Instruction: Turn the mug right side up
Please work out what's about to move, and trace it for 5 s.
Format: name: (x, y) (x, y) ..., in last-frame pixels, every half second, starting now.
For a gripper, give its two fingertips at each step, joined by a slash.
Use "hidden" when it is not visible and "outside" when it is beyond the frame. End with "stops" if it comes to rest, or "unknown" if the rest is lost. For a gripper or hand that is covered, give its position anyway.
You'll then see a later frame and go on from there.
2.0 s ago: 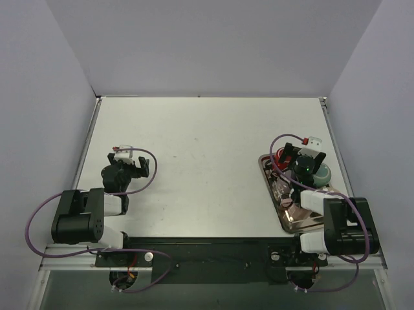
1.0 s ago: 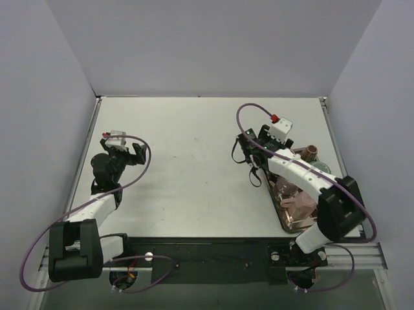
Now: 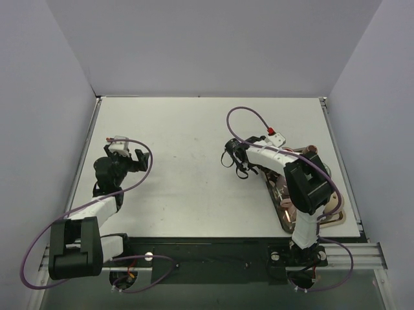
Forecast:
red mug: (283, 158) hidden (282, 155) (268, 147) (249, 135) (220, 133) (207, 135) (201, 138) (188, 148) (160, 154) (135, 151)
left gripper: (106, 146)/(142, 150) (107, 146)/(143, 151) (108, 146)/(145, 152) (125, 143)/(156, 155) (161, 140)/(176, 159) (181, 142)/(192, 165) (189, 137)/(201, 159) (187, 138)/(191, 147) (176, 143)/(177, 149) (153, 145)/(150, 150) (126, 142)/(127, 148)
right gripper: (270, 167)/(282, 159) (272, 168)/(279, 163) (270, 163)/(275, 159) (258, 151)/(264, 147) (238, 138)/(244, 135) (207, 134)/(213, 134) (193, 135)/(199, 136) (187, 133)/(193, 137) (204, 136)/(213, 134) (246, 146)/(262, 128) (258, 157)/(269, 142)

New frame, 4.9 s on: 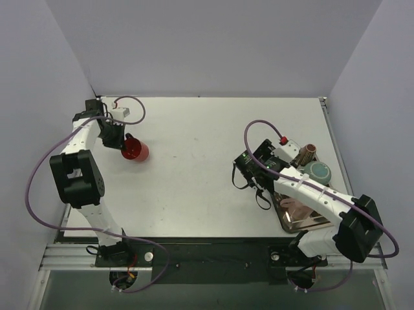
mauve mug: hidden (287, 182) (287, 182) (287, 182) (287, 182) hidden (255, 151) (238, 140) (207, 146) (197, 153) (187, 157)
left gripper: (125, 141)/(127, 147) (130, 145)/(127, 151) (131, 140)/(127, 144) (135, 143)/(131, 147) (140, 144)/(134, 147) (149, 144)/(143, 150) (176, 140)/(178, 164) (190, 154)/(198, 177) (185, 148)/(196, 166) (180, 150)/(184, 158) (176, 153)/(177, 160)
right gripper: (257, 156)/(268, 141) (265, 162)/(275, 148) (267, 183)/(280, 172) (271, 183)/(281, 176) (272, 181)/(278, 176) (265, 167)/(270, 163) (247, 155)/(253, 152) (217, 147)/(222, 147) (187, 149)/(193, 152) (179, 143)/(186, 148) (199, 148)/(215, 130)

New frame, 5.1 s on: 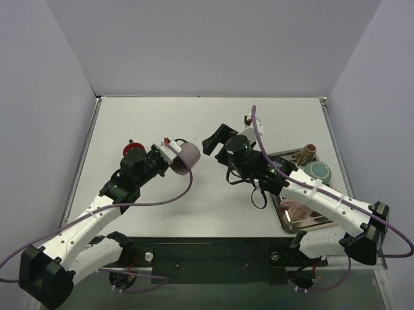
mauve mug: (185, 158) (167, 181) (166, 171) (166, 165) stops
green mug: (317, 174) hidden (317, 174) (315, 175) (310, 178) (308, 179) (306, 178) (297, 177) (288, 176) (279, 172) (268, 169)
left gripper: (176, 154)/(175, 161) (170, 169)/(166, 174) (163, 161)/(160, 166) (164, 154)/(159, 161) (164, 150)/(158, 154) (165, 150)/(159, 154) (167, 151)/(161, 155) (172, 153)/(166, 159) (189, 149)/(184, 172) (197, 154)/(200, 179) (221, 160)/(223, 189)
right gripper: (204, 150)/(223, 125) (287, 137)/(316, 148) (294, 161)/(317, 164) (294, 172)/(312, 169) (293, 175)/(306, 170) (293, 174)/(302, 170) (293, 173)/(299, 170) (289, 171)/(295, 168) (285, 167)/(290, 164) (281, 163)/(286, 161) (273, 164)/(277, 162)

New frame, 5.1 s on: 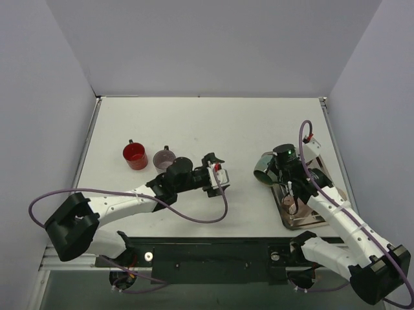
green mug: (267, 169) (248, 169) (236, 167) (220, 158) (194, 163) stops
left gripper: (224, 161)/(226, 190) (229, 158)/(236, 184) (229, 158)/(234, 173) (219, 150)/(216, 157) (197, 150)/(192, 156) (198, 144)/(192, 151) (199, 142)/(190, 149) (198, 144)/(190, 151) (198, 144)/(190, 152) (200, 145)/(193, 156) (203, 148)/(200, 166)
right gripper: (272, 164)/(276, 162) (255, 163)/(259, 166) (248, 158)/(255, 160) (259, 148)/(285, 129) (294, 143)/(316, 139) (297, 159)/(311, 152) (297, 158)/(309, 152) (298, 157)/(306, 152) (297, 155)/(303, 152) (292, 159)/(298, 156) (279, 164)/(284, 160)

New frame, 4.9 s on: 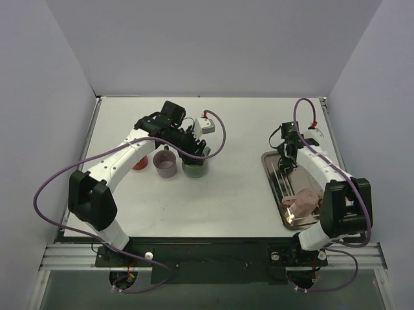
small brown striped mug: hidden (255, 136) (220, 149) (203, 150) (200, 152) (199, 152) (197, 153) (193, 155) (177, 147) (149, 165) (126, 197)
left gripper: (206, 147)/(201, 164) (186, 156)/(196, 179) (189, 156)/(197, 169) (190, 153)/(196, 165) (187, 153)/(193, 165) (187, 152)/(192, 164) (184, 151)/(189, 162) (181, 153)/(185, 160) (167, 146)/(174, 154) (143, 161)/(149, 167) (123, 189)/(128, 191)
right gripper: (284, 167)/(289, 163) (247, 147)/(252, 144) (214, 164)/(219, 159) (198, 167)/(203, 161) (195, 168)/(201, 162) (194, 169)/(200, 163) (191, 167)/(198, 162) (189, 164)/(195, 160) (223, 158)/(235, 137) (257, 162)/(269, 141) (265, 181)/(274, 161)

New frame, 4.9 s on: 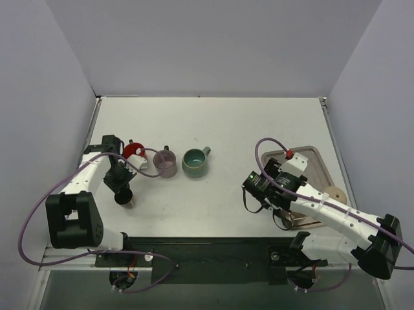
pink mug: hidden hidden hidden (301, 204) (301, 204) (301, 204) hidden hidden (259, 150) (222, 147) (201, 143)
left gripper: (123, 190)/(127, 192) (125, 185)/(130, 187) (120, 185)/(127, 187) (121, 183)/(128, 183) (122, 182)/(130, 179) (122, 182)/(131, 178) (125, 183)/(135, 178) (133, 185)/(146, 178) (164, 159)/(170, 166) (186, 150)/(187, 158) (187, 148)/(188, 154)
right gripper: (264, 179)/(273, 160) (274, 196)/(283, 171) (283, 210)/(289, 190) (283, 207)/(290, 194) (281, 205)/(288, 196) (283, 204)/(289, 198) (283, 202)/(289, 197) (282, 197)/(287, 193) (258, 172)/(262, 170) (218, 164)/(223, 164) (197, 160)/(203, 160)

